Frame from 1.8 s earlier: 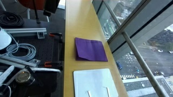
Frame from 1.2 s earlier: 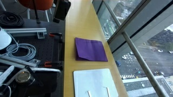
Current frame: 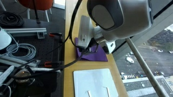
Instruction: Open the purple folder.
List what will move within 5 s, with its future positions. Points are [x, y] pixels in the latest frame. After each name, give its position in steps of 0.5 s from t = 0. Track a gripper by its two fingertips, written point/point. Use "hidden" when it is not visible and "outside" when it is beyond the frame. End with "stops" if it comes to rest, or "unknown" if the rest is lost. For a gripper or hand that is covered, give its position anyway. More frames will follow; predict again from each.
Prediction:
purple folder: [90, 50] [90, 50] [90, 50] [90, 50] [90, 50] [90, 50] [90, 50] [92, 52] [94, 53] [92, 52] [92, 49]
gripper: [80, 51]/[81, 39] [81, 57]/[82, 46] [81, 59]/[82, 48] [80, 59]/[81, 48] [79, 58]/[80, 50] [79, 55]/[80, 53] [81, 51]/[81, 51] [87, 44]/[87, 44] [91, 48]/[91, 47] [89, 43]/[88, 43] [90, 32]/[89, 32]

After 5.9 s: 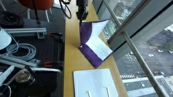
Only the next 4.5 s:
purple folder: [94, 43] [93, 42] [91, 45] [89, 49] [89, 49] [89, 50] [88, 52] stops
gripper: [82, 26]/[82, 26] [79, 23]/[79, 23] [75, 24]/[75, 24] [72, 25]/[72, 25] [74, 24]/[74, 23] [75, 24]/[73, 22] [79, 23]/[76, 18] [87, 28]/[84, 21] [93, 39]/[89, 29] [93, 42]/[88, 30]

